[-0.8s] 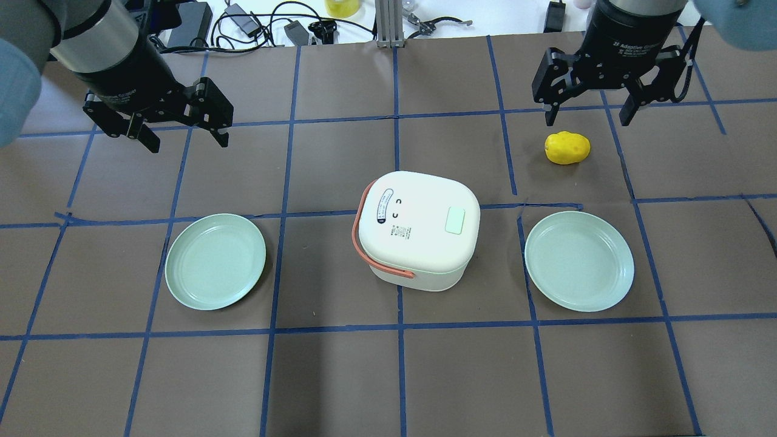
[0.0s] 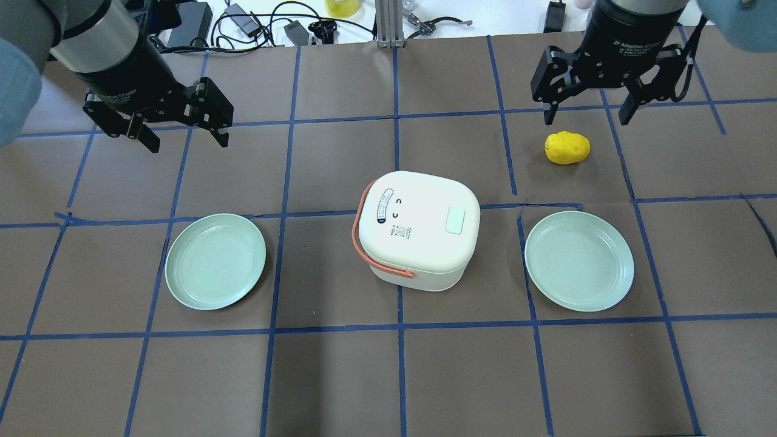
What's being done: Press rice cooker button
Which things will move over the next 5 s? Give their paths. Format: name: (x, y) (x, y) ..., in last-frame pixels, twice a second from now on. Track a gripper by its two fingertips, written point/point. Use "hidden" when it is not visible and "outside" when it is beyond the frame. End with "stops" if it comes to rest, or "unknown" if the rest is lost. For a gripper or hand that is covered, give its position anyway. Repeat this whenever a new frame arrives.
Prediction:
white rice cooker lid: (419, 221) (419, 221) (419, 221) (419, 221) (419, 221) (419, 221) (419, 221) (419, 221) (420, 221) (418, 219) (410, 205)
robot's right gripper: (551, 119)/(620, 119) (550, 120)/(619, 121) (544, 123)/(607, 125) (527, 148)/(537, 150) (493, 176)/(493, 176) (467, 193)/(467, 193) (460, 210)/(460, 210) (459, 216)/(459, 216) (459, 218)/(459, 218) (459, 215)/(459, 215) (450, 169)/(473, 175)

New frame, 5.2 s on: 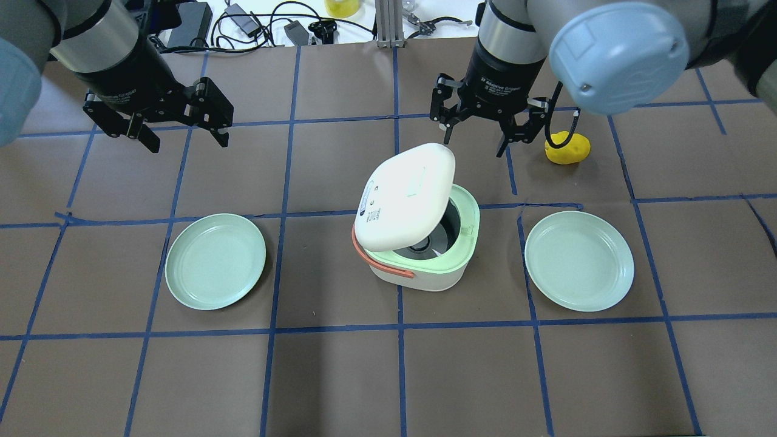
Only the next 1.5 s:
white rice cooker lid: (404, 197) (391, 191) (377, 186) (367, 182)
robot's right gripper: (450, 141)/(496, 153) (478, 108)/(542, 116) (536, 97)/(602, 101) (545, 101)/(612, 105)

